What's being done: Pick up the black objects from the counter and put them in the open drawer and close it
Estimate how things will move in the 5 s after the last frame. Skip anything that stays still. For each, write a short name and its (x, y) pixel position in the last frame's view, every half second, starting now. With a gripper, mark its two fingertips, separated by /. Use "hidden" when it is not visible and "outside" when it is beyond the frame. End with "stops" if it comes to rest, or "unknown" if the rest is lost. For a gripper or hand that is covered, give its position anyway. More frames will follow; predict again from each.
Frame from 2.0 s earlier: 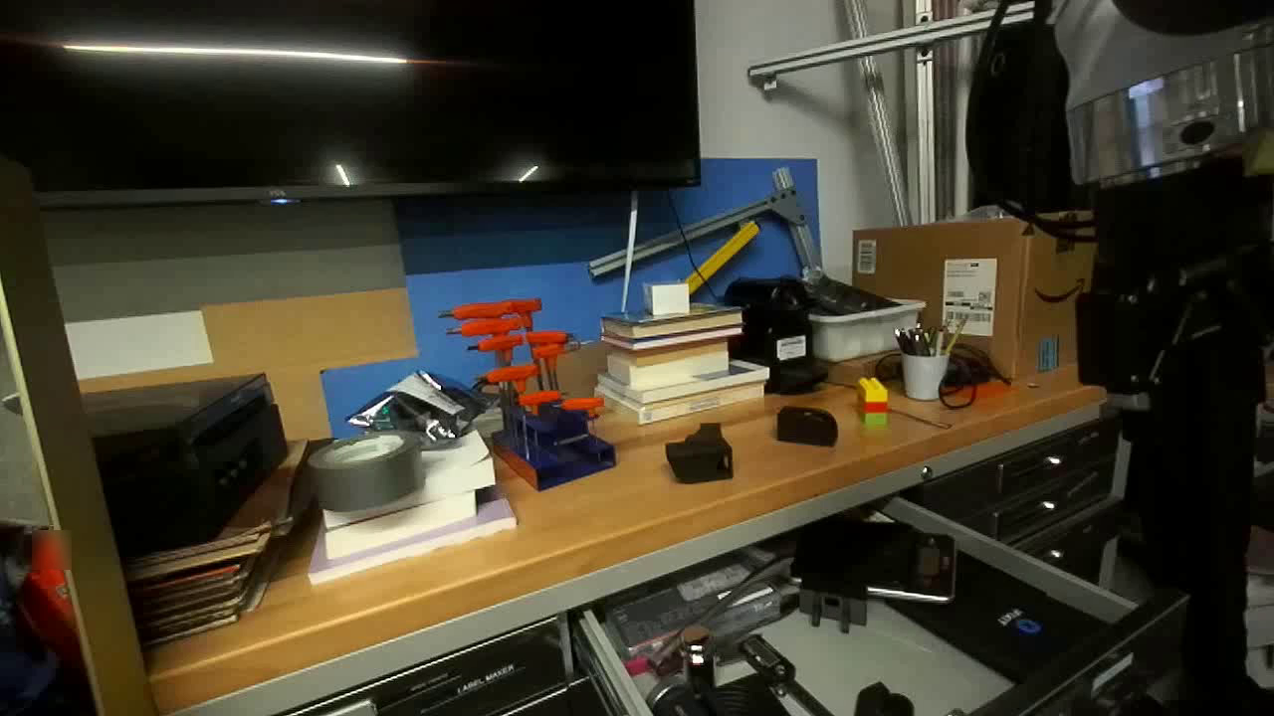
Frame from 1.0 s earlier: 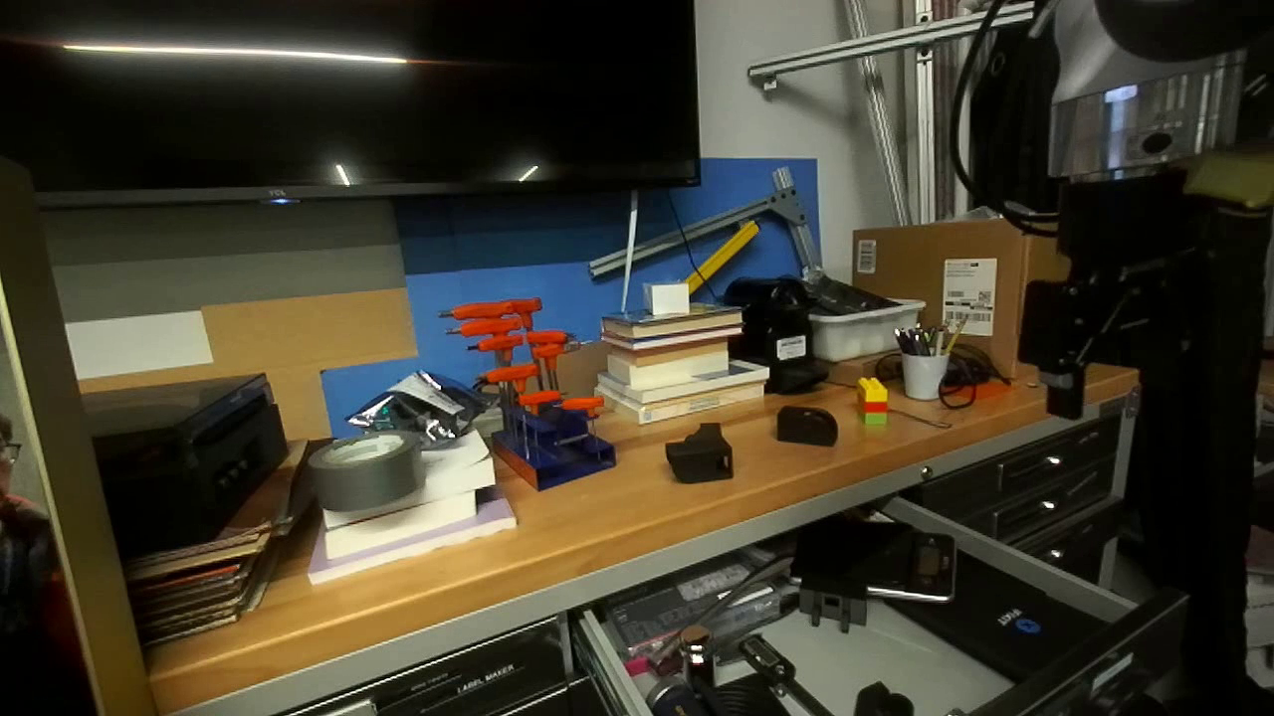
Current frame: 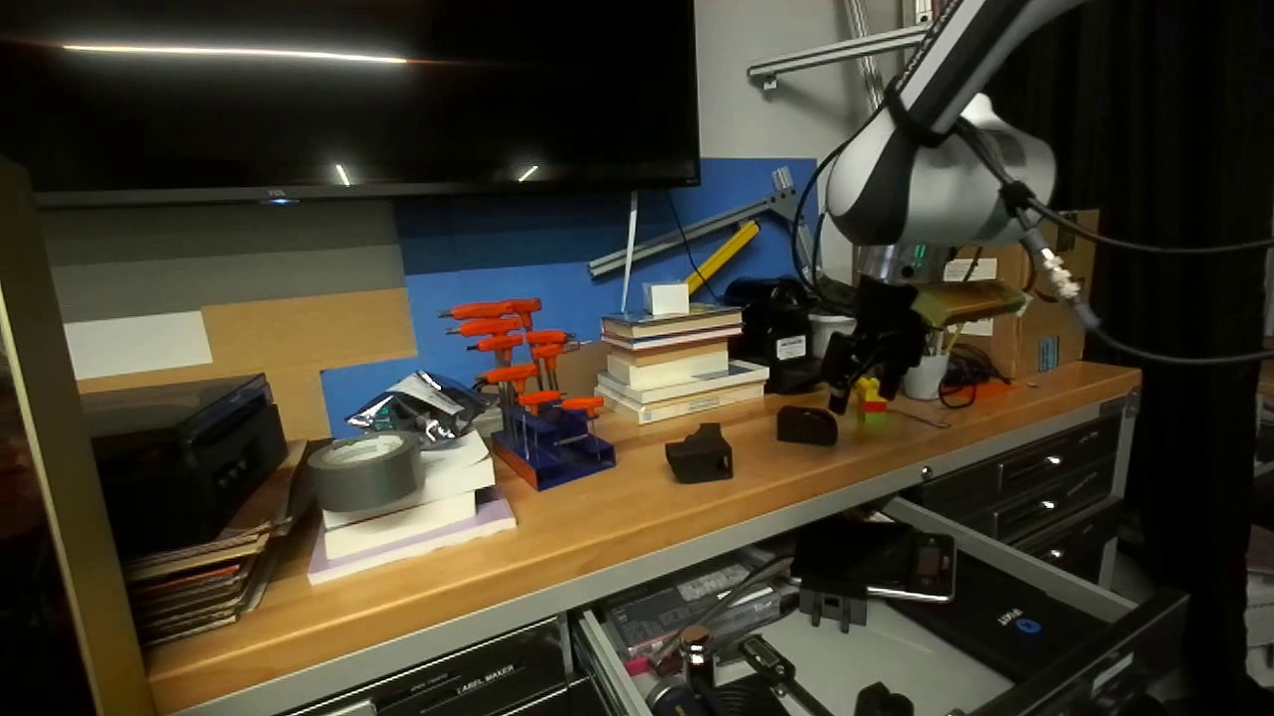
rounded black block: (806, 426) (806, 426) (804, 426) (800, 426) (800, 426) (800, 426) (805, 424) (838, 428) (880, 452) (908, 504) (929, 564)
gripper: (885, 398)/(840, 413) (848, 394)/(818, 409) (836, 403)/(815, 417) (825, 399)/(806, 410) (823, 409)/(805, 418) (815, 421)/(799, 429) (815, 433)/(805, 437) (850, 435)/(834, 439) (895, 458)/(873, 461) (942, 539)/(914, 544) (969, 599)/(937, 605)

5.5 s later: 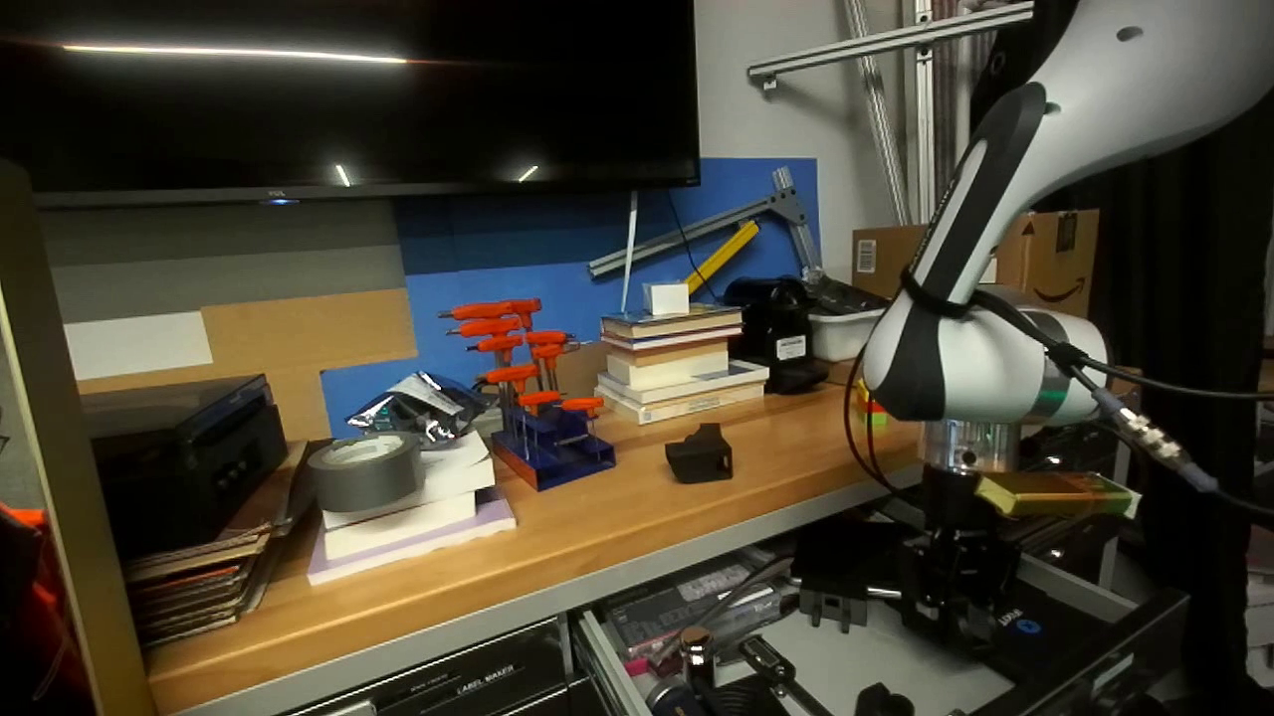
rounded black block: (950, 621) (951, 657) stops
gripper: (972, 635)/(937, 640) (980, 661)/(942, 665) (986, 630)/(918, 635) (920, 502)/(857, 502) (855, 441)/(794, 438) (822, 432)/(762, 420) (775, 447)/(717, 427) (758, 451)/(702, 433) (752, 454)/(700, 434) (743, 453)/(692, 430) (735, 462)/(684, 437)

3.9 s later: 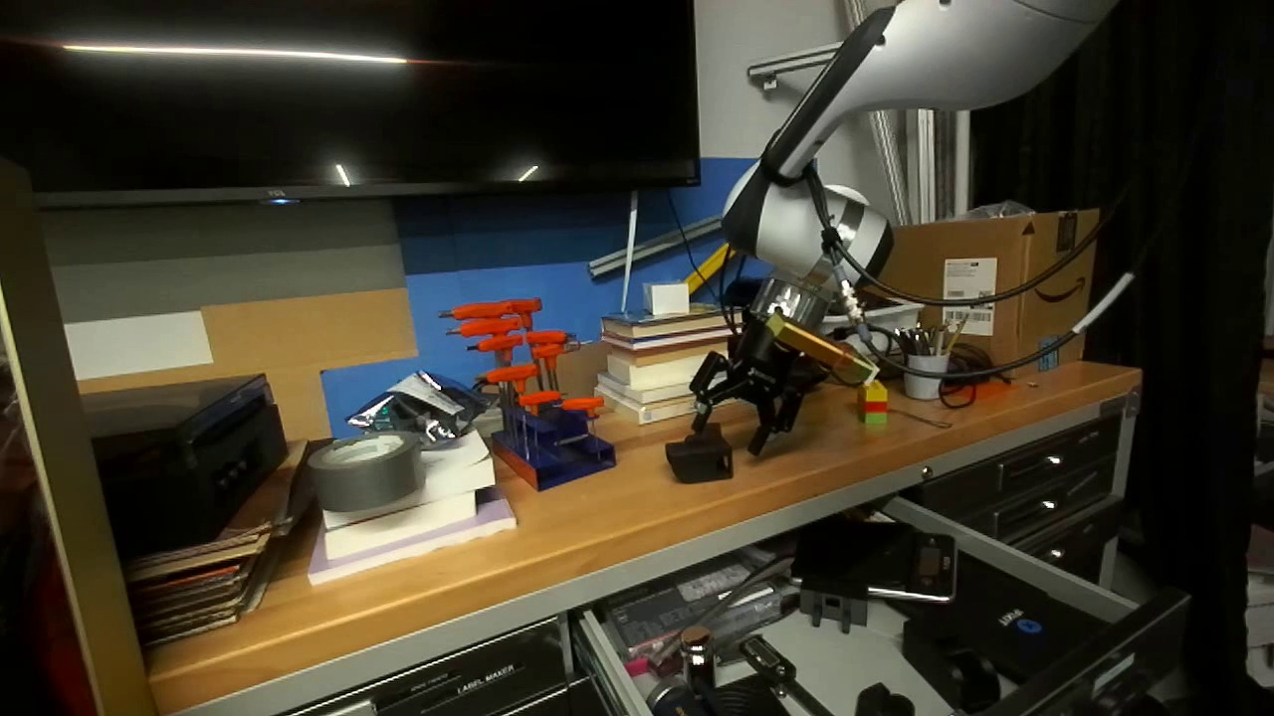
black wedge-shaped case: (699, 461) (699, 461) (699, 461) (698, 461) (688, 462) (678, 463) (699, 459) (785, 498) (898, 603) (901, 685) (877, 683)
gripper: (754, 454)/(701, 435) (744, 453)/(693, 430) (736, 461)/(684, 436) (727, 465)/(675, 439) (720, 470)/(668, 442) (698, 473)/(669, 458) (690, 457)/(677, 450) (803, 466)/(791, 458) (922, 590)/(908, 583) (937, 694)/(922, 688) (906, 688)/(891, 683)

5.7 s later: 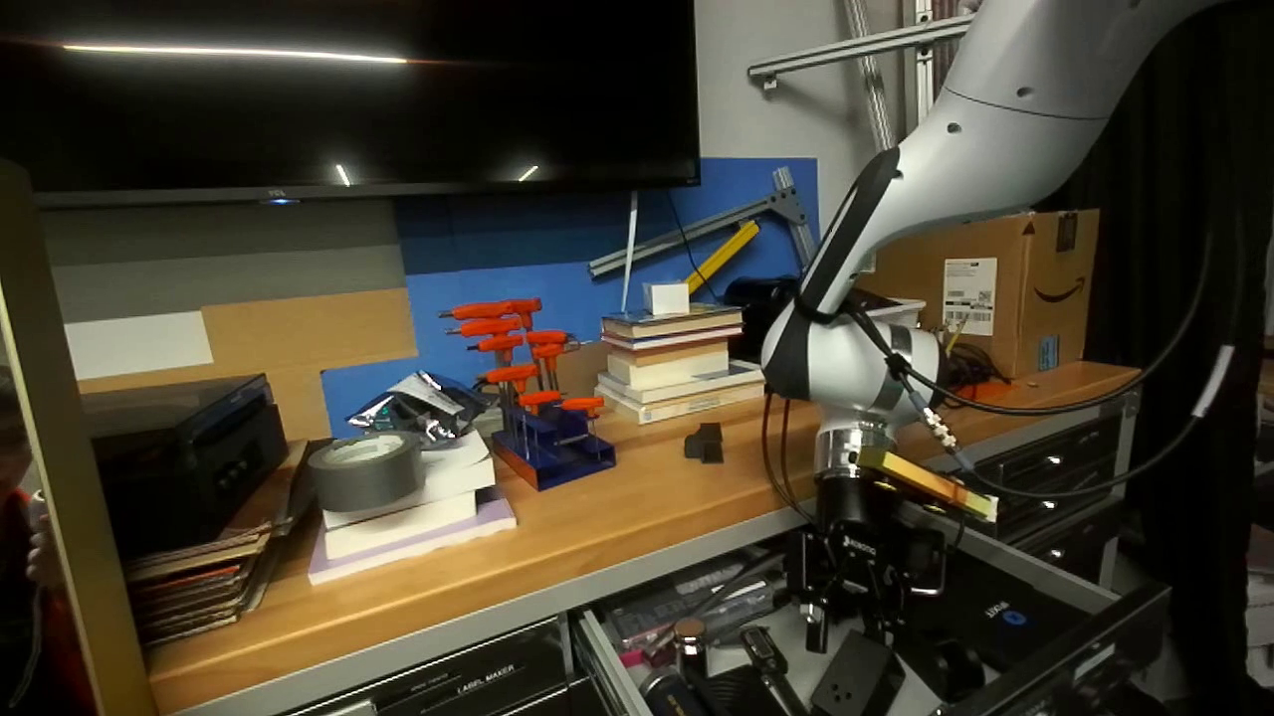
gripper: (876, 672)/(825, 657) (877, 590)/(814, 577) (864, 460)/(806, 454) (826, 420)/(766, 413) (770, 420)/(709, 416) (743, 433)/(681, 434) (735, 448)/(675, 449) (729, 446)/(672, 448) (735, 444)/(680, 448) (747, 441)/(693, 447) (752, 441)/(698, 450)

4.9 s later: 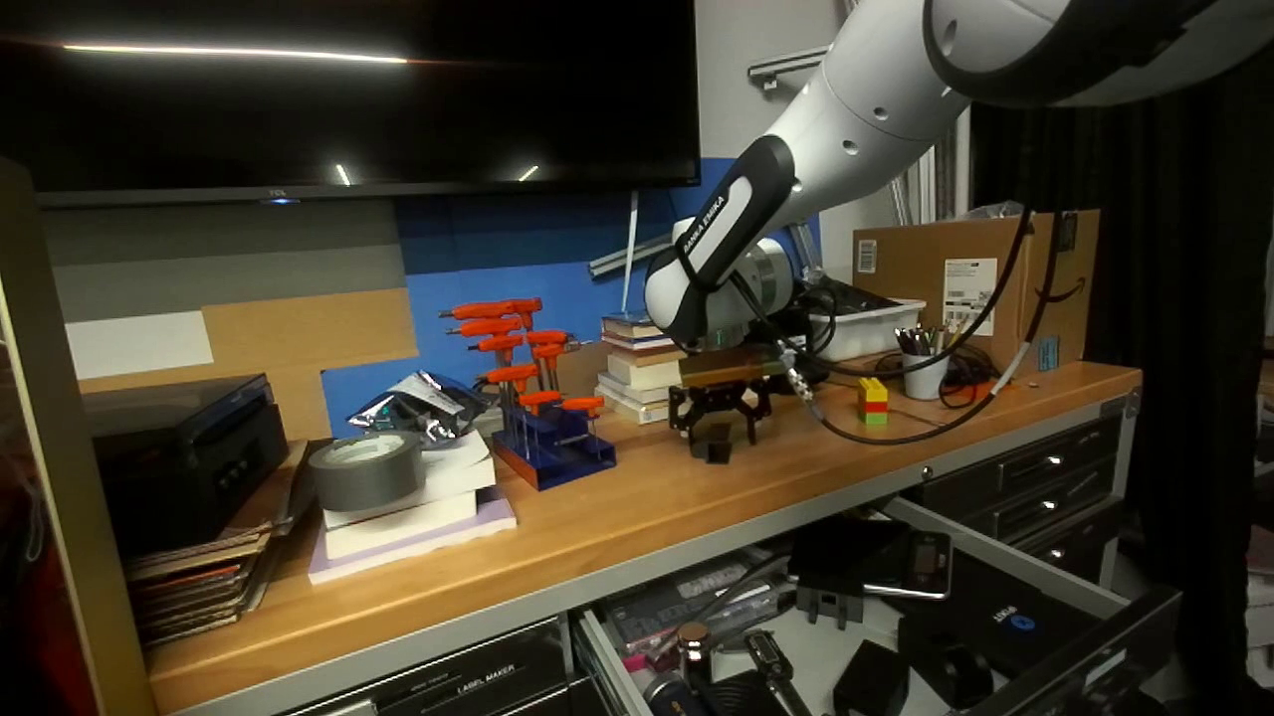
small black angular bracket: (711, 443) (715, 446) (727, 448) (733, 452) (745, 458) (769, 458) (790, 463) (809, 467) (820, 505) (830, 552) (840, 599)
gripper: (751, 440)/(697, 450) (758, 441)/(703, 451) (778, 440)/(722, 449) (787, 446)/(729, 458) (797, 451)/(738, 466) (827, 454)/(766, 470) (842, 474)/(786, 485) (837, 487)/(811, 491) (861, 518)/(834, 520) (909, 608)/(880, 611) (859, 641)/(832, 646)

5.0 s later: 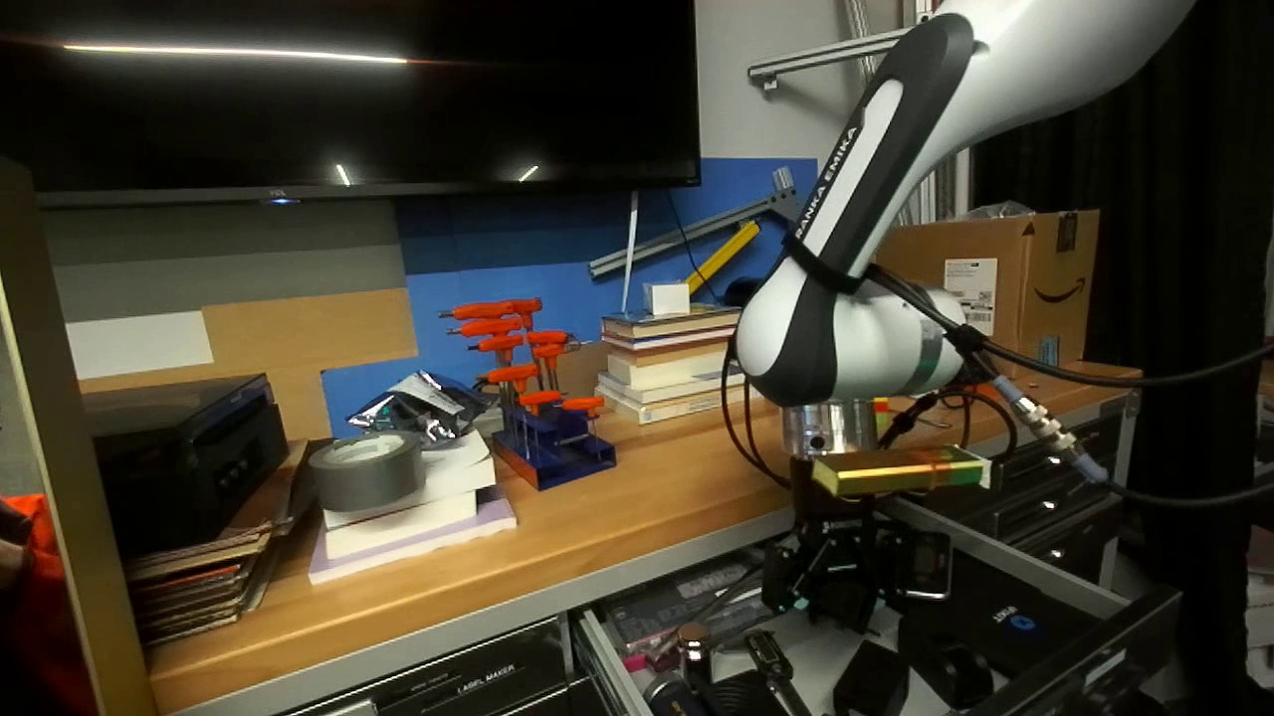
rounded black block: (946, 662) (946, 662) (946, 662) (946, 662) (946, 662) (946, 662) (946, 662) (936, 656) (921, 645) (905, 635) (864, 607)
black wedge-shaped case: (872, 682) (872, 682) (873, 682) (876, 682) (876, 682) (876, 682) (876, 682) (868, 676) (854, 666) (841, 656) (804, 626)
small black angular bracket: (840, 599) (818, 605) (808, 623) (818, 650) (818, 650) (818, 650) (818, 650) (812, 645) (801, 636) (790, 626) (758, 601)
grey drawer with black front: (876, 626) (876, 626) (876, 626) (876, 626) (876, 626) (876, 626) (876, 626) (867, 622) (852, 614) (837, 606) (798, 585)
gripper: (859, 641)/(832, 646) (825, 641)/(798, 647) (818, 647)/(782, 655) (845, 609)/(775, 623) (875, 537)/(805, 548) (979, 505)/(898, 509) (1100, 556)/(1001, 553) (1174, 628)/(1059, 613) (1149, 688)/(1033, 650) (1048, 676)/(952, 628) (896, 633)/(825, 585)

